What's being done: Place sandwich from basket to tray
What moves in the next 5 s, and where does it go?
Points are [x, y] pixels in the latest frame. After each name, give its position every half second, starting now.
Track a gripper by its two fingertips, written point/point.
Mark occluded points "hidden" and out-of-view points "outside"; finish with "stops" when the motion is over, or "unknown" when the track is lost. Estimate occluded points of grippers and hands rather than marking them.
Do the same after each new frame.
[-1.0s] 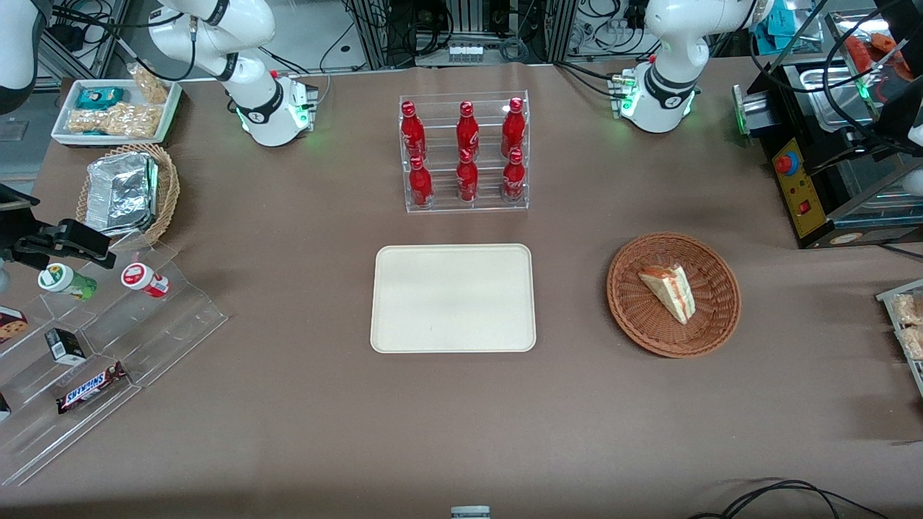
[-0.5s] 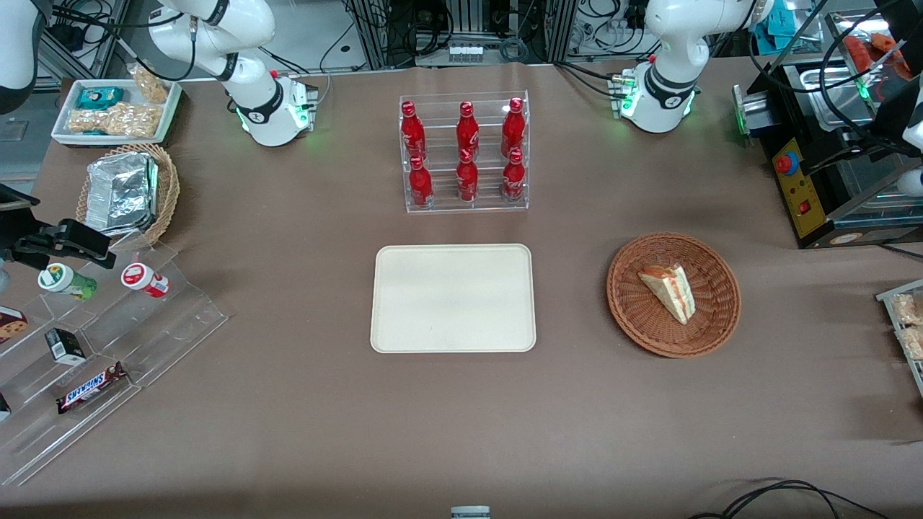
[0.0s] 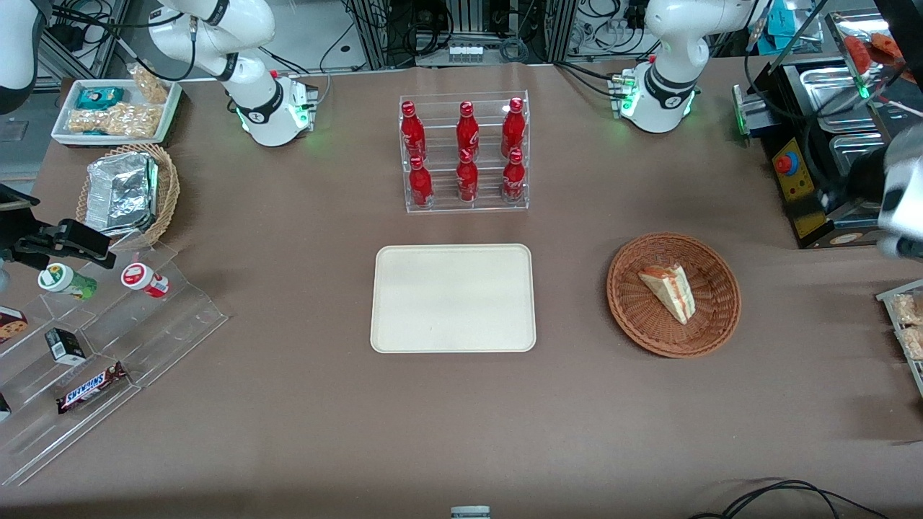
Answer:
triangular sandwich: [669, 291] [669, 291] [669, 291] [669, 291] [669, 291] [669, 291] [666, 290] [650, 287] [546, 284] [479, 291] [457, 293]
gripper: [789, 207]/[840, 184] [738, 278]/[771, 249] [709, 290]/[739, 265] [679, 301]/[708, 278] [668, 304]/[697, 280] [659, 297]/[681, 279] [663, 289]/[669, 284] [651, 283]/[658, 278] [531, 269]/[537, 267] [473, 282]/[479, 281] [451, 283]/[459, 281]

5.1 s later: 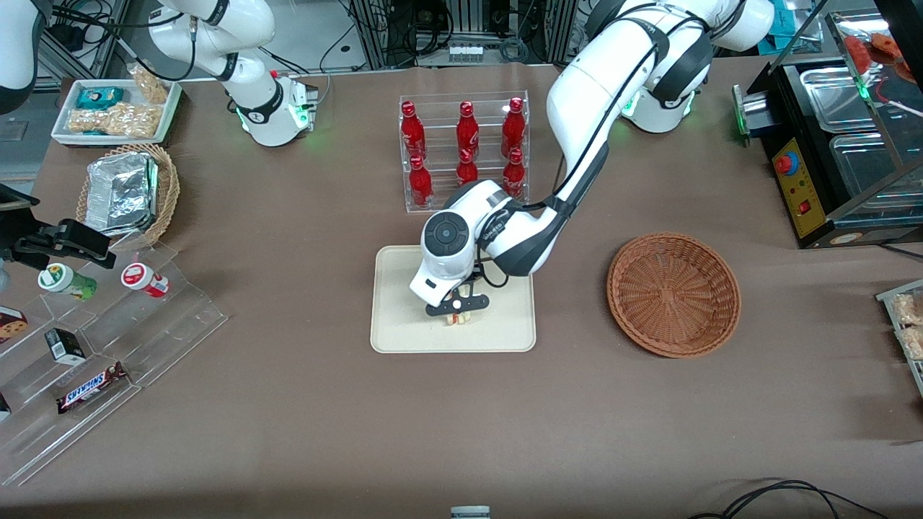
gripper: [450, 285]/[459, 284] [452, 287]/[461, 285] [448, 277]/[459, 276] [446, 287]/[475, 285] [450, 274]/[492, 270] [558, 248]/[608, 238] [733, 215]/[784, 204] [760, 210]/[813, 197] [790, 193]/[846, 183] [782, 172]/[845, 166] [779, 164]/[843, 157]

